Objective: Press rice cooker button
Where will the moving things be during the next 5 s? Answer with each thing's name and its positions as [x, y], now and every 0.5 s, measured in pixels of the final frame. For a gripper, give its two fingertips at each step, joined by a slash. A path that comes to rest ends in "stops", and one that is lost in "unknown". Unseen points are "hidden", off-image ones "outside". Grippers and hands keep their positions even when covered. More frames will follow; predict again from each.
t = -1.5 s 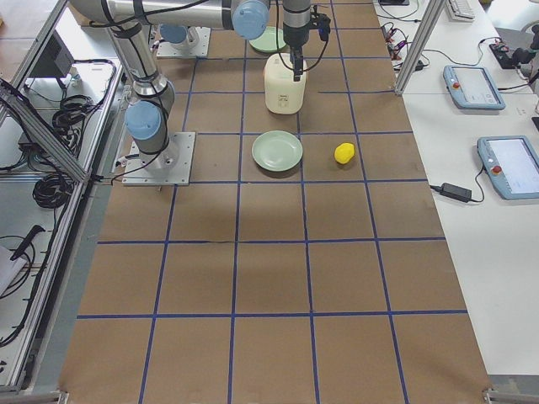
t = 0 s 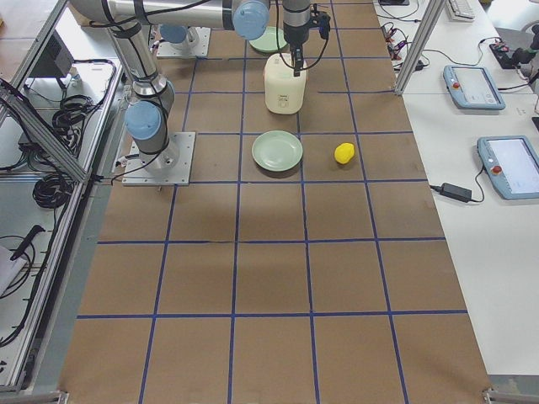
robot gripper: [296, 76]/[298, 76] [293, 61]/[296, 61] [289, 63]/[292, 63] [285, 69]/[288, 69] [281, 73]/[284, 73] [283, 74]/[285, 74] stops

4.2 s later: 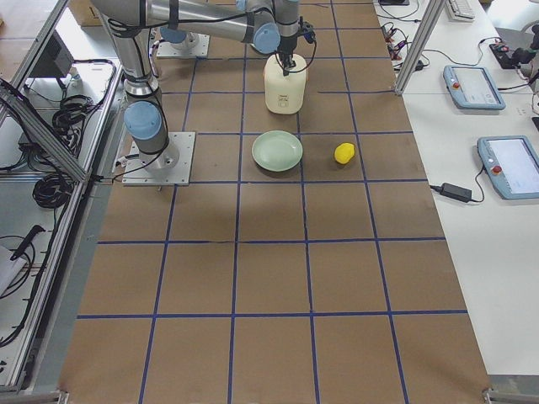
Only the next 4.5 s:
robot gripper: [285, 76]/[287, 76] [285, 76]/[288, 76] [286, 77]/[288, 77] [292, 77]/[294, 77] [298, 77]/[300, 77] stops

